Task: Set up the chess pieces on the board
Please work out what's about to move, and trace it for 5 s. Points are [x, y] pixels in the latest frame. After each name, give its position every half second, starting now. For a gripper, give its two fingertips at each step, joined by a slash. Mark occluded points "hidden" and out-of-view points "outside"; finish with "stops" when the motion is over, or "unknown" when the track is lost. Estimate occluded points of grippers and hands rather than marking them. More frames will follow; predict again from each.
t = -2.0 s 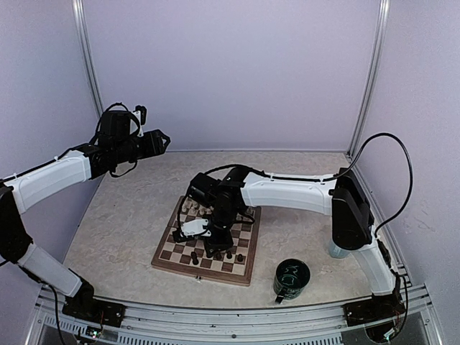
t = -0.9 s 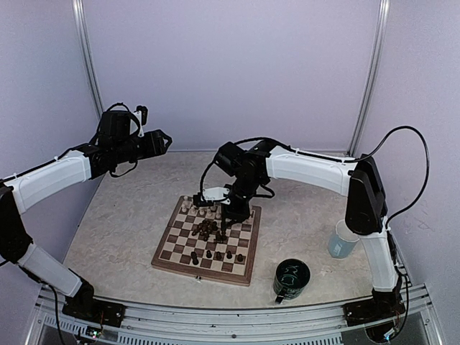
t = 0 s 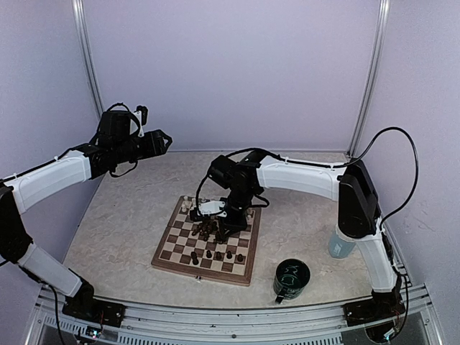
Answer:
tall dark chess piece: [223, 238] [226, 234] [223, 233] [210, 239] [216, 238] [235, 214] [243, 204] [233, 218] [213, 248] [208, 263] [208, 264]
robot's left gripper: [154, 144]/[171, 140] [154, 144]/[171, 140] [154, 145]/[171, 140] [155, 145]/[171, 140] [161, 144]/[181, 142] [160, 222]/[169, 223] [169, 246]/[169, 246] [177, 252]/[177, 252] [155, 195]/[161, 194] [143, 151]/[153, 147] [136, 155]/[146, 150]
robot's right gripper: [223, 237]/[223, 232] [229, 236]/[229, 233] [228, 230]/[227, 227] [208, 238]/[207, 235] [215, 239]/[214, 236] [244, 199]/[244, 195] [246, 201]/[246, 198] [241, 207]/[241, 204] [213, 250]/[212, 246] [208, 265]/[207, 261] [207, 264]/[206, 261]

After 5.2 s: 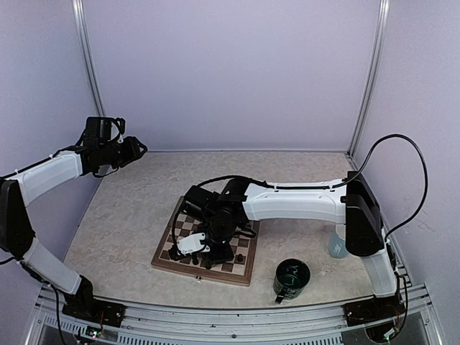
dark chess piece: hidden hidden hidden [218, 236] [218, 236] [218, 236] [218, 235] [220, 227] [230, 244] [227, 262] [227, 265]
robot's left gripper: [137, 154]/[146, 149] [138, 154]/[148, 149] [138, 154]/[148, 149] [153, 160]/[164, 157] [207, 201]/[217, 205] [210, 229]/[220, 236] [213, 233]/[218, 236] [217, 225]/[220, 226] [229, 239]/[231, 240] [227, 260]/[228, 262] [226, 264]/[227, 266]
robot's right gripper: [207, 265]/[206, 261] [206, 261]/[205, 257] [206, 262]/[204, 255] [225, 226]/[223, 214] [278, 211]/[279, 202] stops

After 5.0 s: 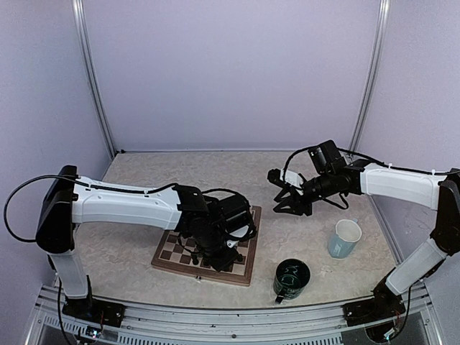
dark chess pawn: hidden hidden hidden hidden [210, 246] [210, 246] [210, 246] [210, 246] [207, 234] hidden [226, 211]
robot's left gripper: [226, 264]/[227, 266] [225, 264]/[227, 266] [226, 263]/[228, 266] [226, 256]/[233, 266] [202, 219]/[214, 225] [196, 234]/[208, 238] [201, 243]/[211, 246] [202, 245]/[211, 248] [205, 233]/[210, 235] [216, 209]/[221, 211] [220, 213]/[224, 215]
robot's right gripper: [275, 210]/[276, 201] [275, 210]/[276, 201] [275, 210]/[276, 201] [275, 211]/[276, 202] [275, 212]/[276, 203] [275, 212]/[276, 203] [275, 214]/[276, 204] [275, 214]/[276, 205] [274, 212]/[275, 202] [253, 178]/[254, 172] [240, 188]/[240, 186]

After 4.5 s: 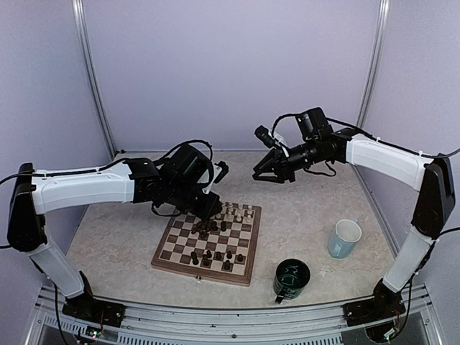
dark chess pawn: hidden [226, 211] [227, 211] [227, 211] [227, 211] [219, 195] [194, 206] [194, 235] [196, 247] [198, 252] [198, 252]
robot's left gripper: [216, 208]/[220, 210] [220, 213]/[224, 216] [224, 215]/[228, 217] [224, 214]/[228, 216] [224, 213]/[228, 216] [207, 203]/[221, 213] [130, 110]/[154, 106] [128, 140]/[148, 136] [130, 136]/[150, 131] stops
robot's right gripper: [254, 177]/[256, 171] [241, 187]/[241, 184] [230, 202]/[230, 202] [227, 208]/[227, 207] [227, 209]/[227, 209] [222, 194]/[222, 194] [194, 203]/[194, 202] [192, 237]/[192, 235] [195, 247]/[195, 245] [197, 249]/[197, 247] [197, 251]/[197, 247]

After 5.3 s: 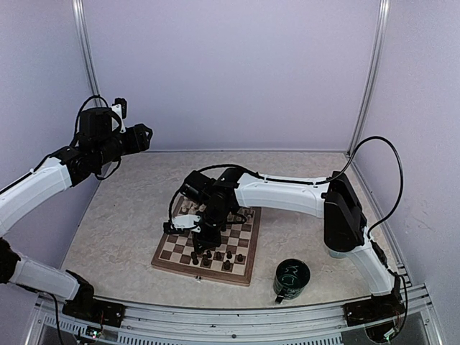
dark chess piece: [224, 226] [224, 226] [224, 226] [224, 226] [224, 226] [224, 226] [225, 230] [204, 227] [178, 250] [177, 254] [175, 256]
robot's left gripper: [132, 136]/[151, 132] [133, 136]/[152, 133] [195, 170]/[209, 175] [212, 211]/[224, 221] [219, 215]/[228, 224] [224, 223]/[227, 226] [228, 226]/[229, 228] [204, 219]/[206, 220] [177, 246]/[179, 247] [177, 248]/[179, 249] [174, 249]/[180, 252]
robot's right gripper: [197, 252]/[197, 247] [200, 246]/[200, 239] [272, 191]/[274, 185] [289, 191]/[292, 186] [288, 191]/[291, 186] [287, 193]/[290, 188] [287, 194]/[290, 189] stops

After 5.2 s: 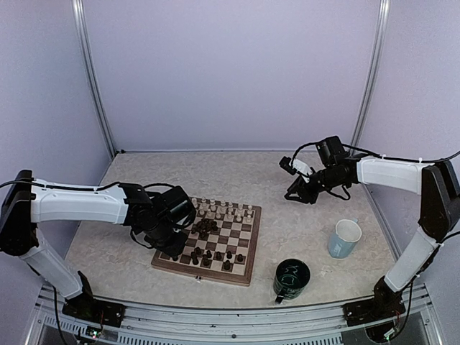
dark chess piece: [214, 226] [214, 226] [214, 226] [216, 227] [216, 224] [173, 239] [170, 244] [167, 249] [165, 254] stops
robot's left gripper: [173, 248]/[181, 252] [199, 211]/[210, 216] [210, 219]/[220, 225] [214, 223]/[219, 226] [217, 218]/[221, 219] [171, 236]/[175, 238] [159, 248]/[162, 248] [162, 249]/[166, 250] [161, 249]/[168, 251] [171, 221]/[183, 224] [188, 223]/[195, 226]

